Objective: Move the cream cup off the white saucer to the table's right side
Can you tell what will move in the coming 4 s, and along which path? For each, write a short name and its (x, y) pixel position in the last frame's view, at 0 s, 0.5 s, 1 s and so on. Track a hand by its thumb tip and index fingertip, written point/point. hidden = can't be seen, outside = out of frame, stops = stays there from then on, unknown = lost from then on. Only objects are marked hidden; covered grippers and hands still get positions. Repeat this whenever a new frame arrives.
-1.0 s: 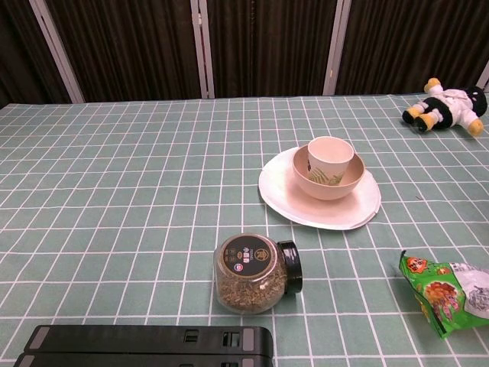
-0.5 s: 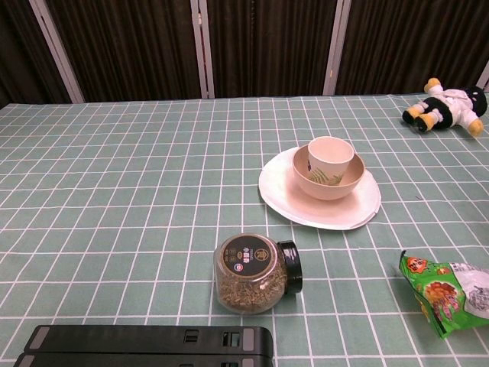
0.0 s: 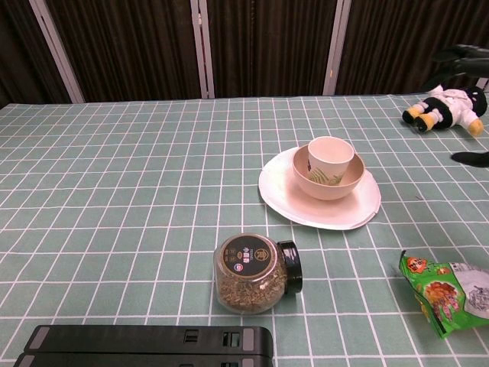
cream cup with leaf print: (329, 163) (329, 163) (329, 163) (329, 163) (331, 157) (414, 103) (466, 144) (480, 171) (484, 182)
five-fingered robot hand: (452, 157)/(423, 89) (356, 167)/(345, 138) (339, 171)/(335, 151) (332, 171)/(331, 161) (340, 149)/(338, 145) (433, 86)/(430, 83) outside outside outside

